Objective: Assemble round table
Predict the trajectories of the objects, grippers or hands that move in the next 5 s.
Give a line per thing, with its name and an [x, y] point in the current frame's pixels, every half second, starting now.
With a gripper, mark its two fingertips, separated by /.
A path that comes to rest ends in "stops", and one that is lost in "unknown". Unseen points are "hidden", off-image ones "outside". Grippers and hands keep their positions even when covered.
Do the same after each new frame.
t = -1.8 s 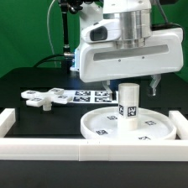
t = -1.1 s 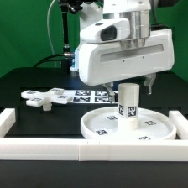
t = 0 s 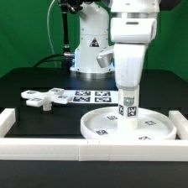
gripper: [130, 104]/[131, 94] [138, 104]/[128, 94] [137, 104]/[120, 94] [133, 102]/[123, 96] [131, 102]/[124, 96] [127, 101]/[133, 96] [124, 99]/[137, 96] [120, 98]/[139, 97] [119, 97]/[139, 98] [121, 96]/[137, 100] [125, 96]/[135, 101]

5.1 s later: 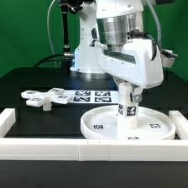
gripper: [125, 96]/[135, 101] [128, 97]/[132, 102] [129, 91]/[139, 98] [125, 72]/[137, 76] [121, 76]/[140, 79] [115, 80]/[142, 79] [102, 82]/[131, 80] [90, 85]/[115, 80] [57, 83]/[83, 79] [46, 84]/[72, 81] [38, 86]/[63, 83]

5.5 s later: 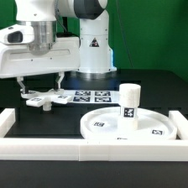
white cross-shaped table base: [47, 98] [47, 98] [47, 98] [46, 98] [46, 97] [57, 92] [89, 71] [100, 60] [111, 61] [129, 66] [130, 70]
gripper: [27, 93]/[53, 90] [31, 94]/[56, 91] [31, 98]/[56, 94] [31, 99]/[56, 95] [34, 100]/[52, 97] [46, 95]/[63, 93] [79, 71]/[97, 69] [89, 63]/[109, 60] [103, 62]/[123, 59] [118, 67]/[137, 64] [120, 71]/[138, 67]

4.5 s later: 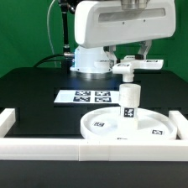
white cross-shaped table base: [129, 66] [130, 70] [130, 72] [130, 72] [130, 72] [130, 77] [130, 79] [130, 80] [131, 80] stops
gripper: [118, 67]/[137, 64] [120, 71]/[138, 67] [120, 73]/[138, 70] [120, 72]/[138, 68] [120, 73]/[138, 70] [121, 78]/[138, 75] [121, 81]/[139, 78] [121, 81]/[139, 78] [120, 81]/[141, 79] [121, 80]/[142, 81] [124, 80]/[140, 82]

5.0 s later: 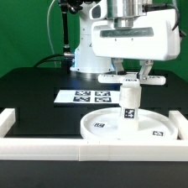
gripper: [124, 80]/[140, 82] [127, 80]/[137, 83] [132, 80]/[129, 82] [135, 76]/[129, 79] [139, 63]/[133, 63] [130, 66]/[149, 64] [127, 67]/[153, 64] [127, 66]/[160, 63] [125, 67]/[158, 63] [127, 66]/[152, 62] [129, 71]/[143, 66]

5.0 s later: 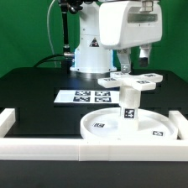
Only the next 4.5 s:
gripper: [129, 71]/[143, 66] [125, 77]/[136, 71] [125, 82]/[136, 76] [126, 83]/[133, 78] [125, 83]/[134, 79] [121, 82]/[141, 80] [120, 82]/[142, 81] [121, 81]/[142, 82] [123, 81]/[137, 83] [129, 81]/[133, 84]

